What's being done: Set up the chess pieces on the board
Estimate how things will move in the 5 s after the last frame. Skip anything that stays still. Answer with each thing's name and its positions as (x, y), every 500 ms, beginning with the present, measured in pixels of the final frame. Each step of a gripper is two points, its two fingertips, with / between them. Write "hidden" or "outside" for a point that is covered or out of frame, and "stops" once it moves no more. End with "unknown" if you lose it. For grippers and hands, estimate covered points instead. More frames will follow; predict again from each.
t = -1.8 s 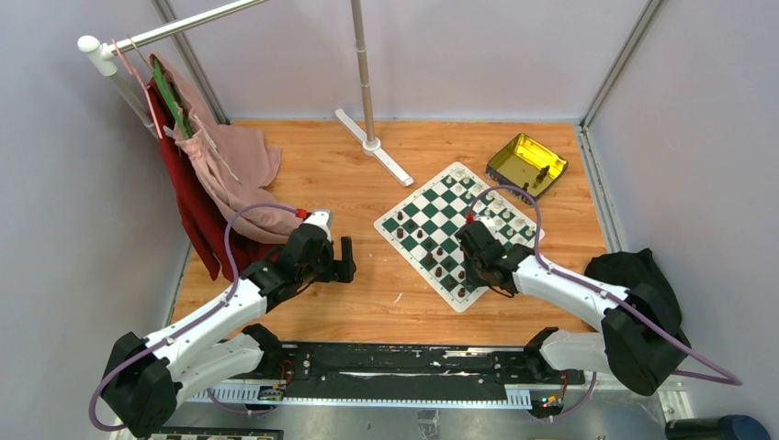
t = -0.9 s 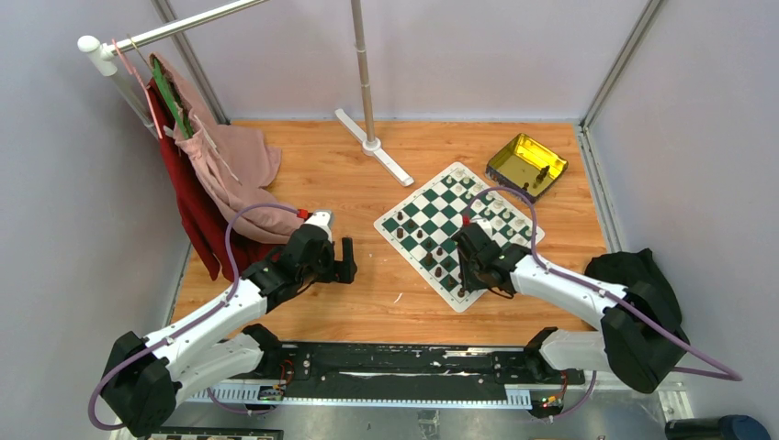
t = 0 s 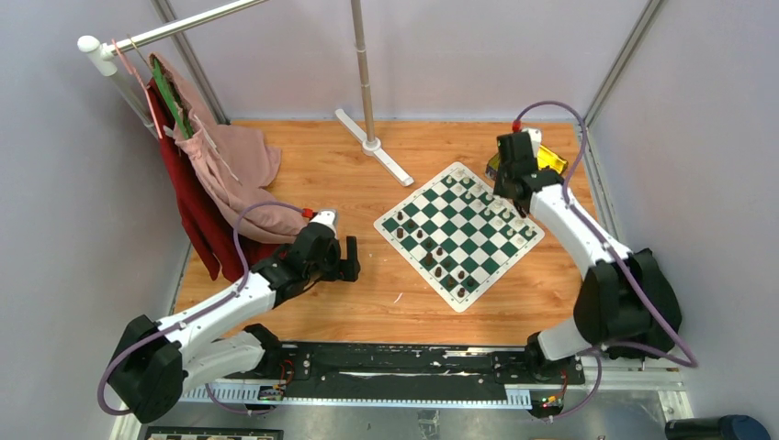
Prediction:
dark chess piece: hidden (536, 184) (536, 184) (535, 185) (534, 186) (533, 186) (531, 188) (531, 188) (528, 185) (502, 171) (475, 158)
robot's right gripper: (505, 188)/(515, 189) (531, 162)/(541, 165) (542, 163)/(551, 167) (540, 166)/(549, 169) (544, 168)/(546, 169) (545, 167)/(545, 167) (542, 170)/(542, 170) (541, 170)/(541, 170) (537, 169)/(537, 169) (535, 154)/(535, 154) (478, 151)/(478, 151)

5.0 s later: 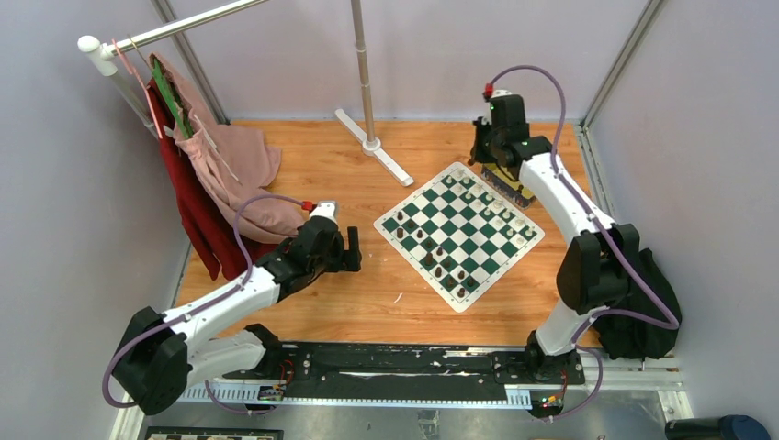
dark chess piece: (471, 160) (444, 198) (420, 234) (417, 242) (417, 247) stops
robot's right gripper: (475, 153)/(475, 153) (437, 195)/(437, 195) (420, 224)/(420, 224) (417, 236)/(417, 236) (416, 241)/(416, 241) (416, 244)/(416, 244) (415, 243)/(416, 243) (416, 243)/(416, 243) (414, 244)/(420, 241) (412, 237)/(419, 232) (467, 148)/(480, 146)

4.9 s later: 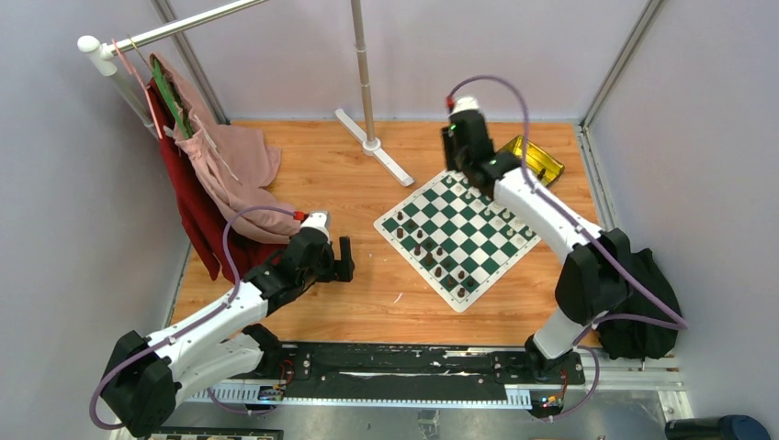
tall dark chess piece: (540, 177) (540, 177) (540, 177) (539, 179) (537, 180) (534, 178) (531, 166) (489, 159) (451, 183) (423, 219) (413, 233)
robot's right gripper: (453, 155)/(465, 153) (527, 149)/(542, 152) (540, 161)/(555, 165) (537, 168)/(548, 172) (543, 171)/(543, 171) (539, 168)/(539, 168) (535, 157)/(535, 157) (496, 148)/(496, 148) (440, 188)/(440, 188) (418, 226)/(418, 226) (411, 233)/(411, 233)

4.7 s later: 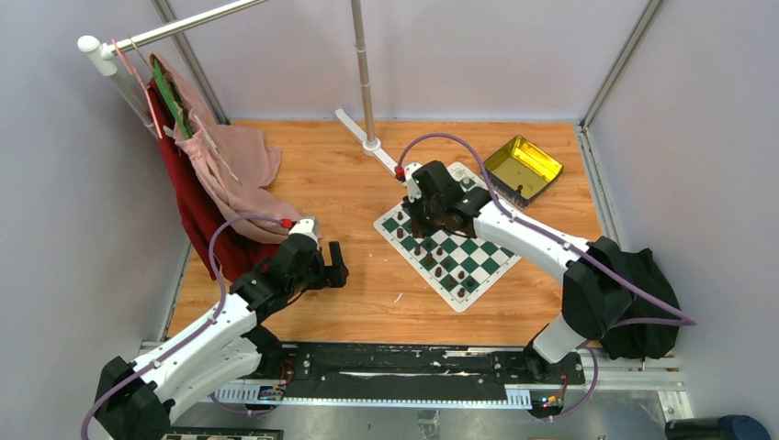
robot's right gripper: (415, 228)/(415, 228) (410, 235)/(410, 235) (406, 237)/(406, 237) (405, 235)/(405, 235) (406, 236)/(406, 236) (405, 239)/(409, 236) (405, 239)/(411, 235) (422, 188)/(431, 183) (511, 167)/(521, 168) (522, 184)/(532, 186) (524, 184)/(533, 187)

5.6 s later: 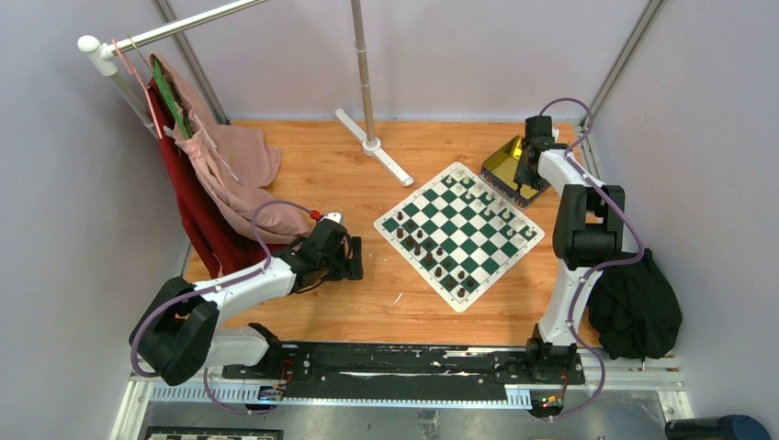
small dark chess piece: (519, 190) (519, 190) (519, 190) (519, 190) (519, 190) (519, 190) (519, 188) (521, 179) (505, 175) (472, 174) (437, 175)
robot's right gripper: (523, 184)/(532, 186) (523, 185)/(532, 187) (522, 184)/(531, 187) (520, 184)/(529, 186) (519, 185)/(528, 188) (520, 188)/(523, 189) (522, 185)/(523, 186) (525, 176)/(525, 176) (525, 171)/(525, 171) (502, 155)/(502, 155) (435, 170)/(436, 170)

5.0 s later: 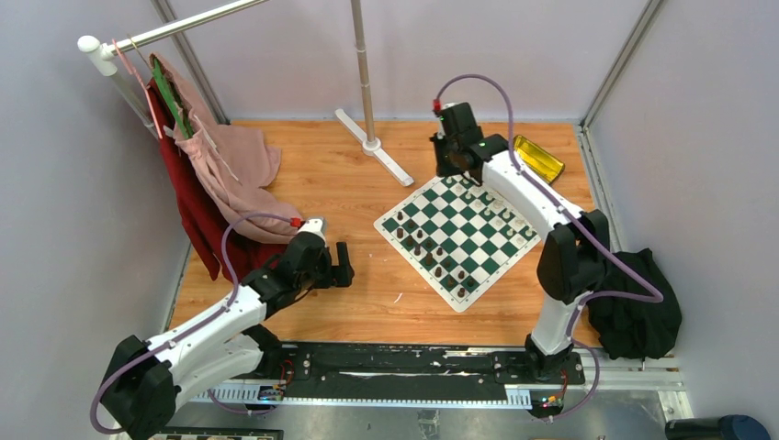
small dark chess piece: (441, 174) (394, 196) (384, 214) (388, 222) stops
robot's left gripper: (320, 272)/(353, 271) (316, 275)/(349, 275) (315, 278)/(348, 277) (315, 279)/(348, 278) (315, 280)/(348, 279) (315, 281)/(347, 281) (314, 282)/(347, 283) (316, 282)/(349, 282) (316, 282)/(349, 282) (328, 234)/(363, 234) (324, 165)/(362, 164)
robot's right gripper: (441, 169)/(442, 169) (389, 193)/(389, 193) (383, 209)/(384, 208) (387, 221)/(388, 220) (389, 224)/(389, 224) (390, 221)/(390, 221) (390, 222)/(391, 221) (387, 225)/(393, 221) (383, 221)/(391, 216) (381, 172)/(392, 164) (472, 156)/(497, 150)

